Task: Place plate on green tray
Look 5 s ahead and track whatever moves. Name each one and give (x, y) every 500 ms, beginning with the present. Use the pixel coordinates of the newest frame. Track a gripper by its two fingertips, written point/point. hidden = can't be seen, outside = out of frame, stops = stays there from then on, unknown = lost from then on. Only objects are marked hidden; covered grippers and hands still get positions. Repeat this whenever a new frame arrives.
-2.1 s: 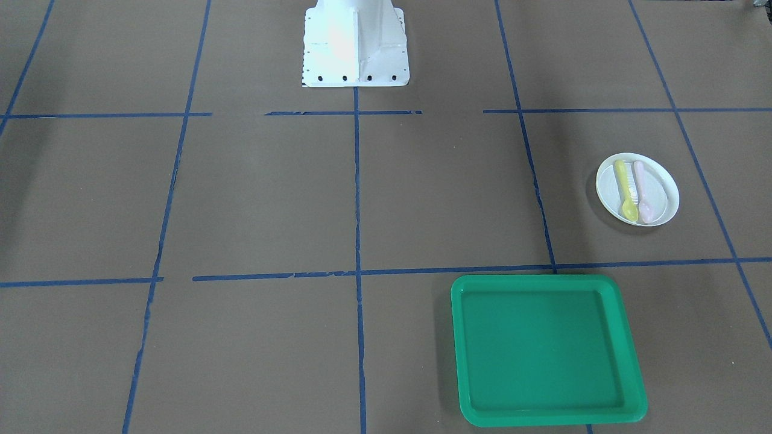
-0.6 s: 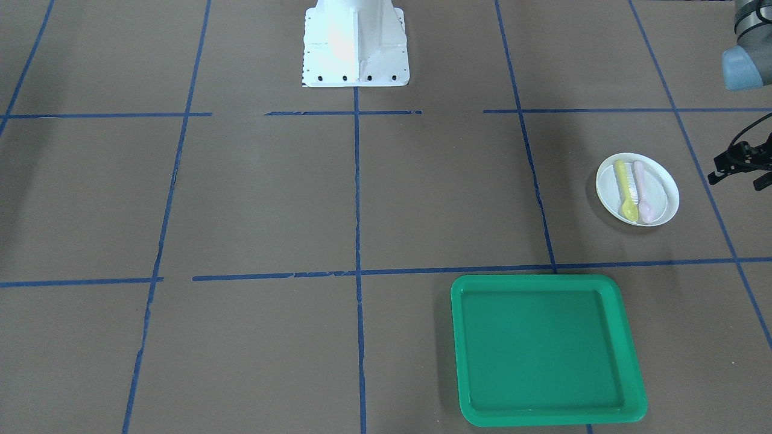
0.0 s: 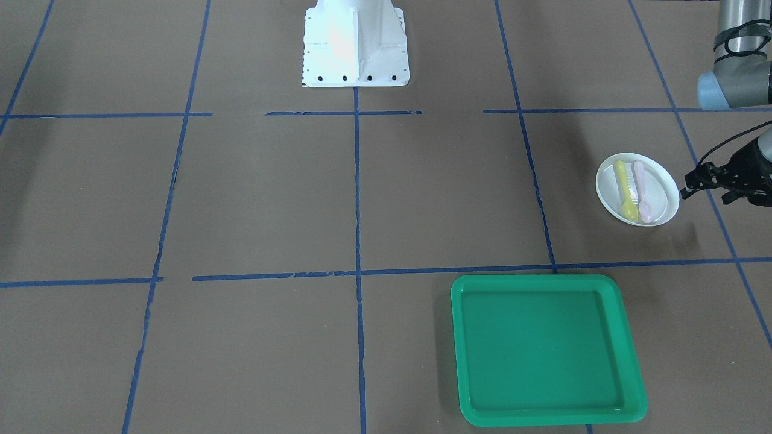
white plate with two spoons: (637, 189) (637, 189) (637, 189) (637, 189) (636, 190) (633, 190) (634, 183) (638, 173) (627, 197) (605, 251) (567, 291)
robot's left gripper: (720, 201)/(682, 195) (700, 200)/(665, 195) (692, 200)/(664, 196) (690, 200)/(663, 196) (684, 199)/(659, 195) (670, 198)/(666, 197) (663, 181)/(662, 181) (673, 168)/(672, 167) (669, 192)/(669, 192) (647, 244)/(646, 244) (604, 277)/(603, 277)

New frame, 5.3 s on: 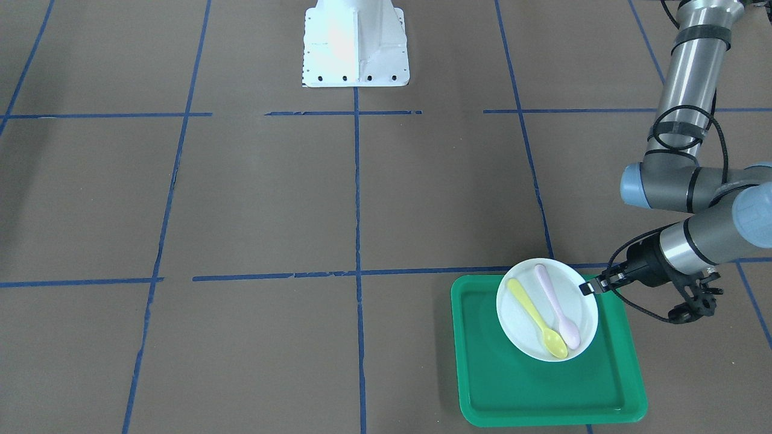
white plate with two spoons: (546, 310) (540, 323) (533, 335) stops
robot's left gripper: (583, 290)/(582, 291) (573, 306)/(572, 307) (579, 304)/(570, 309) (602, 297)/(576, 309) (658, 278)/(628, 282) (740, 268)/(695, 260) outside outside outside outside outside

